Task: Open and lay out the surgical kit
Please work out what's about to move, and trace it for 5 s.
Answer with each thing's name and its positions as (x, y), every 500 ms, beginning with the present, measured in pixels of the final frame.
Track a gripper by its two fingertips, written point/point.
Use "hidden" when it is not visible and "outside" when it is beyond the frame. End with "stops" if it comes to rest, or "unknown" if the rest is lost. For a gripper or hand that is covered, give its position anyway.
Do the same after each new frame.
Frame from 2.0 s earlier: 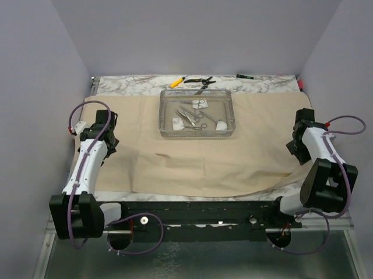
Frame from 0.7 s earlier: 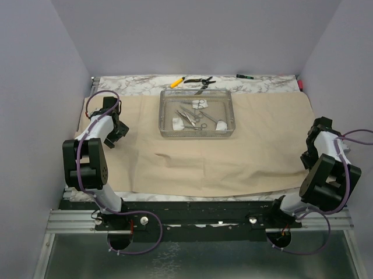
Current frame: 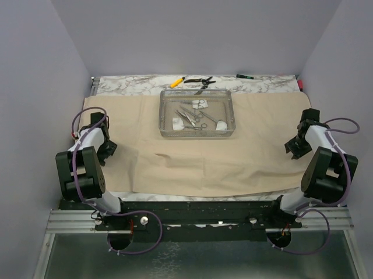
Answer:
robot's left gripper: (104, 164)/(111, 155) (101, 174)/(103, 169) (93, 182)/(95, 177) (99, 127)/(106, 120) (126, 102)/(137, 98) (141, 104)/(146, 103) (139, 103)/(144, 102) (142, 101)/(142, 101) (142, 99)/(142, 99) (142, 98)/(142, 98) (137, 98)/(146, 95)
robot's right gripper: (289, 153)/(293, 158) (287, 156)/(291, 161) (290, 159)/(294, 163) (287, 120)/(297, 127) (269, 105)/(283, 110) (260, 106)/(273, 109) (259, 106)/(270, 108) (264, 105)/(265, 105) (265, 105)/(265, 105) (265, 105)/(265, 105) (276, 108)/(283, 111)

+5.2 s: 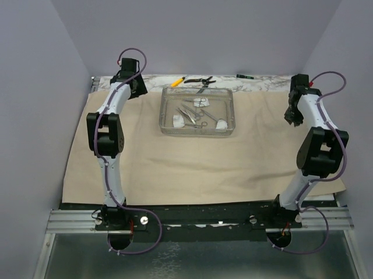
robot's left gripper: (135, 97)/(143, 93) (134, 121)/(141, 118) (133, 120)/(141, 116) (130, 119)/(138, 115) (126, 119)/(133, 115) (124, 123)/(131, 119) (121, 123)/(128, 118) (116, 126)/(123, 121) (96, 144)/(102, 137) (84, 175)/(90, 160) (87, 188)/(88, 172)
robot's right gripper: (293, 125)/(296, 126) (312, 164)/(312, 164) (318, 178)/(318, 178) (323, 187)/(323, 187) (314, 166)/(314, 166) (292, 177)/(292, 177) (287, 189)/(287, 189) (290, 188)/(290, 188) (284, 151)/(284, 151) (277, 148)/(277, 148) (276, 144)/(276, 144)

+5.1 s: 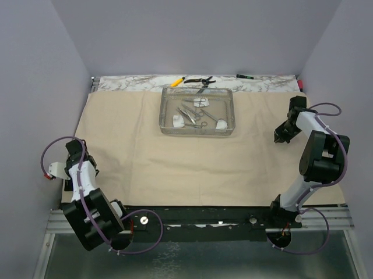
robot's left gripper: (86, 188)/(87, 172) (79, 199)/(76, 185) (81, 200)/(76, 187) (79, 200)/(76, 192) (68, 189)/(66, 184) (71, 174)/(71, 160) (91, 173)/(93, 164) (87, 182)/(88, 172) (90, 156)/(93, 146) (111, 116)/(118, 110) (118, 111)/(125, 106)
robot's right gripper: (277, 142)/(277, 142) (277, 141)/(277, 141) (276, 140)/(277, 140) (277, 140)/(277, 140) (279, 142)/(279, 142) (280, 144)/(280, 144) (283, 148)/(284, 148) (285, 150)/(286, 151) (292, 136)/(293, 137) (283, 105)/(293, 111) (275, 109)/(287, 112)

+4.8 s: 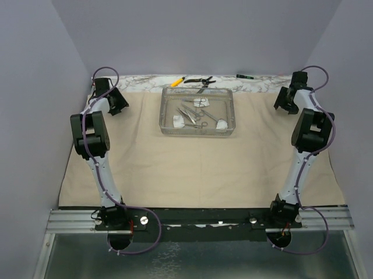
robot's left gripper: (120, 110)/(127, 105) (113, 110)/(120, 105) (108, 109)/(115, 104) (105, 115)/(109, 113) (102, 137)/(107, 135) (89, 138)/(94, 136) (88, 123)/(94, 119) (102, 95)/(115, 88) (118, 118)/(128, 113) (115, 138)/(125, 132) (115, 139)/(125, 134)
robot's right gripper: (277, 109)/(288, 113) (277, 109)/(289, 111) (279, 107)/(291, 109) (285, 118)/(296, 121) (283, 136)/(293, 140) (286, 135)/(295, 139) (291, 106)/(302, 111) (258, 95)/(274, 100) (289, 142)/(299, 146) (319, 157)/(330, 160) (316, 171)/(318, 171)

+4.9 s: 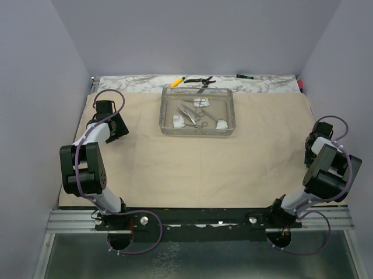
wire mesh instrument tray: (197, 112) (197, 112) (197, 112) (197, 112) (197, 112) (197, 112) (197, 112) (198, 111) (206, 110) (228, 110) (233, 111)
robot's left gripper: (115, 138)/(125, 133) (114, 142)/(124, 136) (113, 142)/(123, 136) (116, 129)/(126, 123) (129, 120)/(139, 115) (149, 116)/(159, 112) (156, 122)/(165, 119) (162, 123)/(163, 122) (169, 119)/(169, 119) (192, 118)/(192, 118) (198, 123)/(199, 122)
robot's right gripper: (315, 170)/(317, 170) (321, 182)/(324, 183) (328, 185)/(332, 185) (310, 131)/(333, 136) (272, 112)/(287, 120) (235, 120)/(246, 123) (234, 123)/(242, 124) (234, 126)/(234, 126) (244, 122)/(244, 122) (269, 124)/(269, 124) (273, 125)/(273, 125)

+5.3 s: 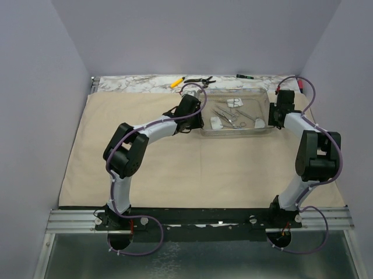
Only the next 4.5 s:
robot's left gripper: (196, 124)/(202, 123) (193, 114)/(204, 113) (195, 110)/(204, 109) (200, 113)/(202, 113) (196, 113)/(203, 113) (198, 116)/(203, 115) (200, 120)/(201, 119) (202, 122)/(204, 121) (202, 121)/(204, 120) (199, 118)/(208, 114)
robot's right gripper: (274, 122)/(281, 123) (269, 114)/(283, 116) (245, 103)/(254, 104) (228, 109)/(238, 109) (224, 114)/(232, 113) (223, 117)/(227, 116) (225, 116)/(226, 116) (227, 116)/(228, 115) stops

